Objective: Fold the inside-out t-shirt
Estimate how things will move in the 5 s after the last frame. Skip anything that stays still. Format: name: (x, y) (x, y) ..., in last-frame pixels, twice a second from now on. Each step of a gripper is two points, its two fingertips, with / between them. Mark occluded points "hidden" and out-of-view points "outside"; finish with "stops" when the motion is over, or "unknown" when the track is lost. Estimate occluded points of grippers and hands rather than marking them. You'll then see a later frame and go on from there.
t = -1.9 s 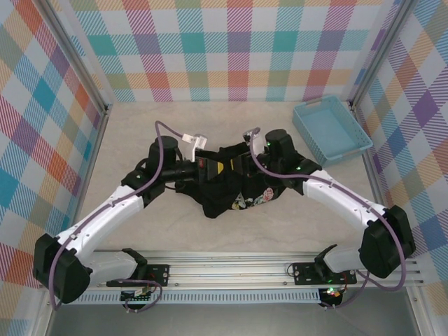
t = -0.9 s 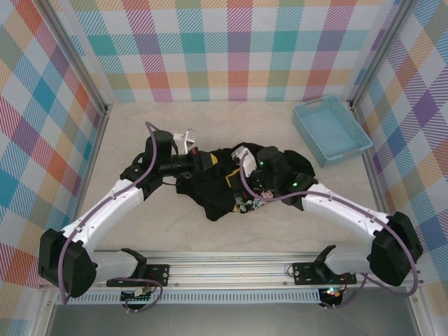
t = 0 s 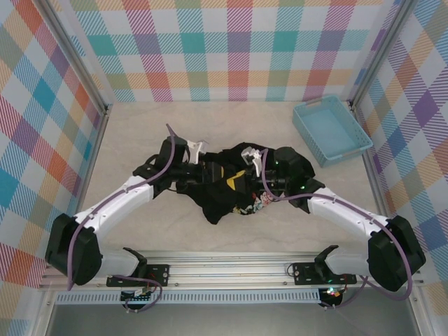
left gripper: (223, 173)/(221, 171) (225, 178)/(223, 177) (225, 183)/(223, 181) (226, 185)/(221, 180) (214, 176)/(211, 172) (216, 175)/(210, 170) (228, 180)/(220, 173) (229, 173)/(223, 169) (227, 160)/(225, 160) (227, 160)/(225, 161) (218, 176)/(214, 172)
right gripper: (227, 182)/(237, 174) (237, 190)/(244, 183) (245, 189)/(250, 185) (235, 183)/(247, 171) (230, 174)/(236, 169) (226, 167)/(229, 167) (227, 164)/(229, 165) (229, 169)/(233, 165) (232, 178)/(239, 165) (223, 177)/(232, 167) (225, 167)/(230, 164)

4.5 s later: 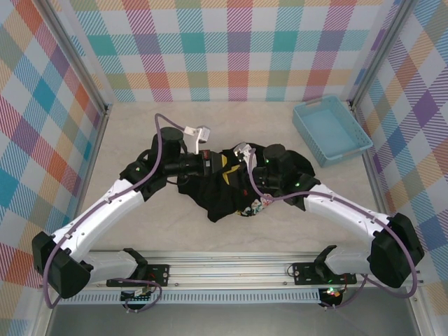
left gripper: (227, 160)/(225, 161) (218, 176)/(214, 172) (216, 179)/(212, 175) (220, 176)/(217, 174) (225, 174)/(223, 174) (222, 172)/(220, 172) (211, 170)/(209, 168) (218, 175)/(215, 171) (226, 177)/(222, 173) (220, 172)/(215, 168) (210, 168)/(204, 163)
right gripper: (223, 177)/(232, 167) (225, 167)/(230, 164) (229, 165)/(231, 164) (232, 170)/(237, 165) (236, 178)/(244, 166) (238, 169)/(244, 160) (228, 167)/(231, 166) (225, 164)/(227, 164) (226, 160)/(228, 160) (234, 157)/(236, 158) (244, 155)/(246, 157)

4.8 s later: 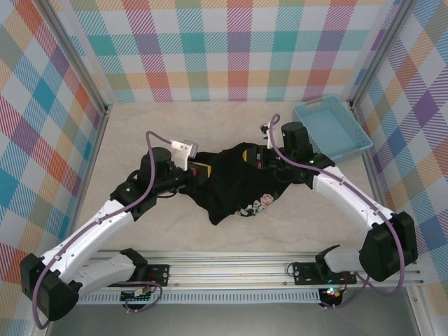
black t-shirt with floral print: (241, 178) (240, 178) (240, 177) (237, 176) (221, 171) (213, 171) (211, 171) (210, 174) (208, 178) (206, 182) (208, 183)
left gripper: (211, 171)/(204, 165) (210, 163)/(205, 159) (209, 154)/(207, 153) (193, 146)/(191, 145) (154, 127)/(151, 126) (139, 122)/(138, 121) (136, 122)/(135, 122) (133, 130)/(131, 129) (129, 138)/(128, 137) (125, 147)/(124, 146) (131, 150)/(130, 149)
right gripper: (243, 155)/(245, 157) (245, 155)/(247, 157) (247, 155)/(249, 157) (256, 164)/(258, 161) (273, 166)/(276, 159) (258, 167)/(257, 158) (253, 165)/(249, 155) (260, 173)/(257, 164) (268, 184)/(268, 175) (276, 195)/(279, 186) (270, 177)/(272, 170)

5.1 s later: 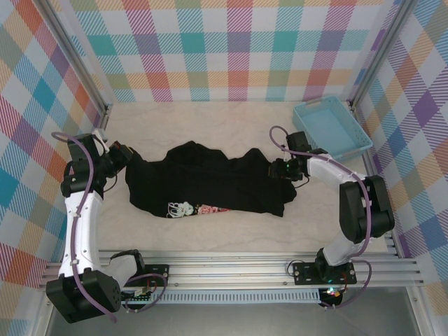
black t-shirt with floral print: (208, 183) (208, 183) (208, 183) (209, 181) (210, 175) (204, 153) (190, 63) (196, 86) (207, 138) (211, 156) (211, 157)
left gripper: (132, 150)/(131, 149) (132, 150)/(131, 149) (132, 150)/(131, 149) (130, 147)/(128, 146) (115, 133)/(113, 131) (94, 126)/(92, 125) outside outside (155, 195)/(153, 192) (150, 187)/(147, 185) (150, 195)/(147, 192)
right gripper: (269, 174)/(270, 167) (270, 178)/(272, 173) (272, 183)/(273, 178) (277, 177)/(278, 174) (294, 144)/(296, 141) (312, 126)/(314, 122) (331, 29)/(333, 26) (321, 74)/(322, 71) (304, 154)/(305, 151) (298, 182)/(299, 180) (301, 189)/(301, 187)

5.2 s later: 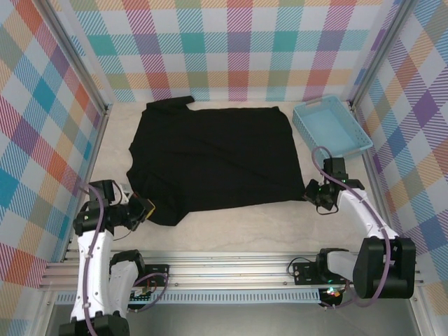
left gripper: (155, 207)/(152, 204) (146, 199)/(143, 196) (137, 190)/(135, 187) (131, 182)/(129, 180) (137, 188)/(135, 186) (144, 194)/(142, 191) (147, 195)/(144, 192) (146, 192)/(143, 189) (148, 189)/(146, 185) (149, 187)/(146, 183) (148, 184)/(145, 181)
right gripper: (302, 197)/(303, 195) (302, 195)/(304, 193) (299, 198)/(306, 199) (295, 202)/(308, 209) (294, 202)/(308, 209) (294, 203)/(307, 209) (288, 191)/(303, 198) (274, 186)/(291, 192) (289, 191)/(305, 198) (297, 200)/(313, 208) (301, 207)/(316, 216)

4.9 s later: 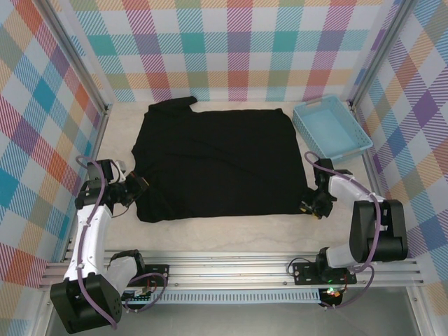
black t-shirt with floral print: (216, 162) (216, 162) (214, 156) (213, 150) (213, 147) (213, 146) (214, 145) (214, 145) (217, 152) (223, 168) (223, 168)
left gripper: (148, 185)/(146, 181) (146, 181)/(143, 178) (142, 162)/(140, 159) (138, 143)/(136, 141) (138, 133)/(136, 131) (141, 129)/(139, 127) (144, 128)/(141, 124) (153, 144)/(149, 138) (163, 169)/(158, 163) (162, 171)/(157, 165) (165, 166)/(159, 159)
right gripper: (301, 208)/(316, 217) (303, 204)/(313, 211) (298, 180)/(306, 186) (293, 157)/(299, 161) (289, 145)/(295, 148) (288, 141)/(293, 144) (282, 141)/(291, 146) (279, 153)/(292, 158) (276, 165)/(287, 166) (260, 169)/(263, 161) (230, 170)/(232, 162)

